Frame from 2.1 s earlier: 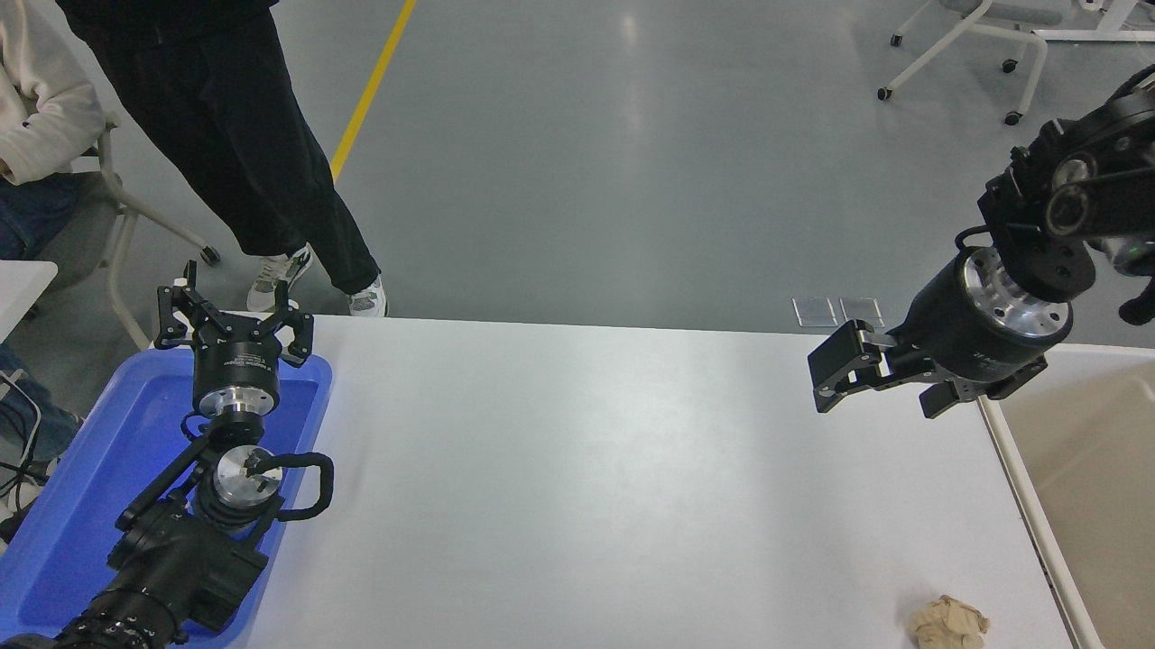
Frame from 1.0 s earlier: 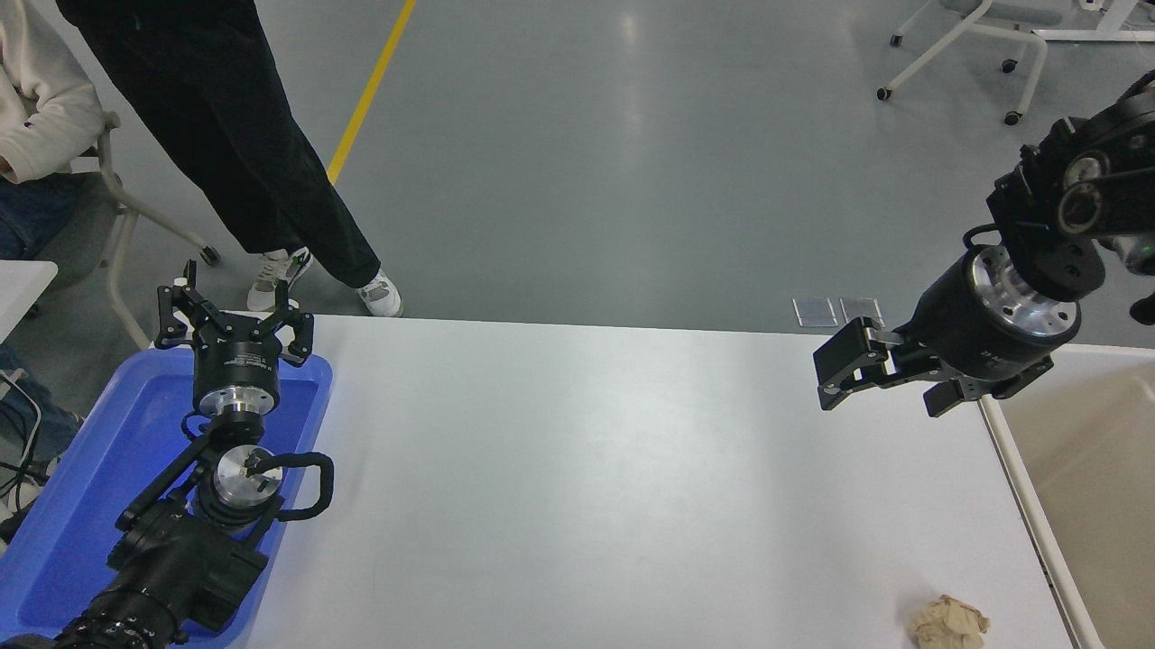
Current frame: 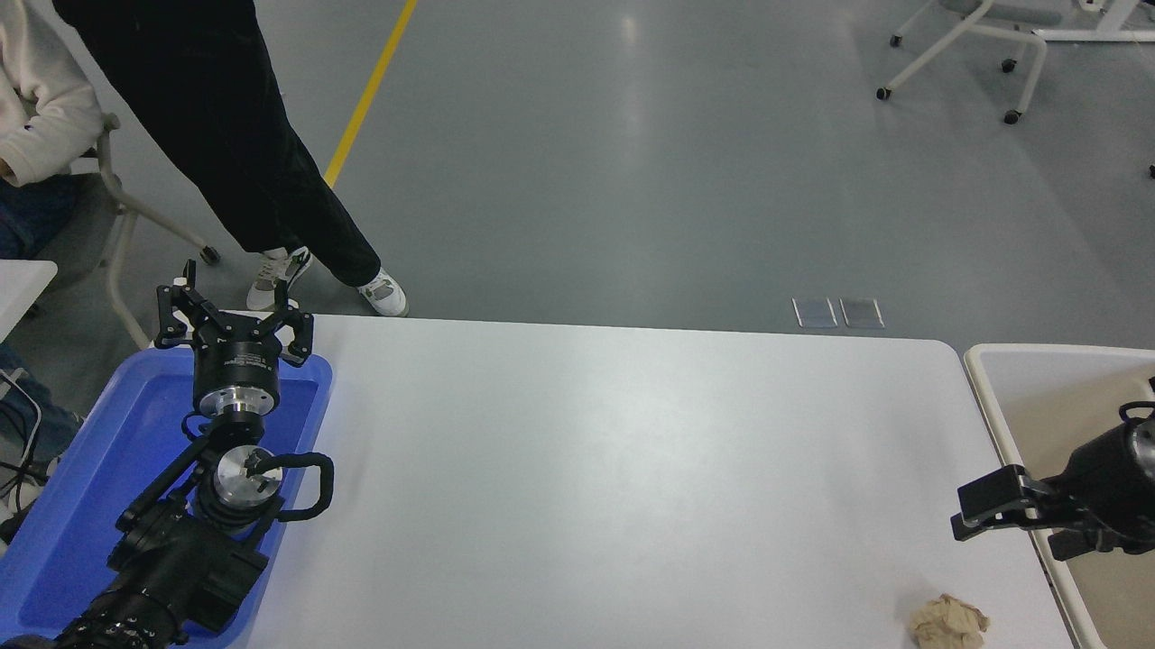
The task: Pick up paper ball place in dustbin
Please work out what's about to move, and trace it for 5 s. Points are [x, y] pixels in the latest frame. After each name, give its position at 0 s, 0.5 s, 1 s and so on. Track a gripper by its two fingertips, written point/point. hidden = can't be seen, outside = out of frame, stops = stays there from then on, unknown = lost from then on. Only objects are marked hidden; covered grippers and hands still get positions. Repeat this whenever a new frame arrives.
crumpled brown paper ball: [949, 626] [949, 626] [949, 626] [949, 626] [949, 626] [948, 624] [941, 616] [936, 603] [1027, 505] [1128, 332] hidden
robot's right gripper: [960, 531]/[1052, 550] [958, 583]/[1044, 603] [953, 611]/[1036, 624] [934, 615]/[1014, 627] [933, 624]/[1011, 635] [931, 630]/[967, 636] [943, 629]/[943, 629] [936, 609]/[936, 609] [1033, 507]/[1033, 507] [1153, 315]/[1153, 315] outside

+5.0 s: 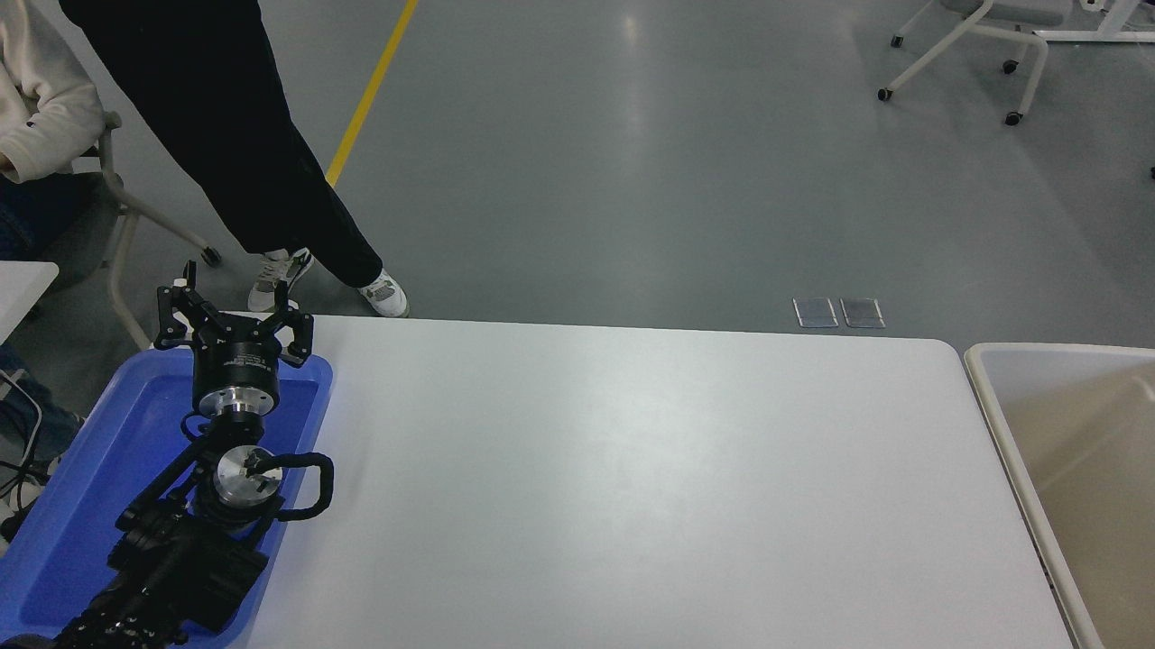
crumpled brown paper ball: hidden hidden hidden [1148, 393] [1141, 469] [1144, 498] hidden hidden hidden hidden hidden
robot's right gripper: outside outside outside outside [1153, 468]/[1153, 468] outside/[1147, 526] outside outside/[1148, 425] [1068, 234]/[1018, 297] [958, 185]/[900, 245] [859, 230]/[802, 281]

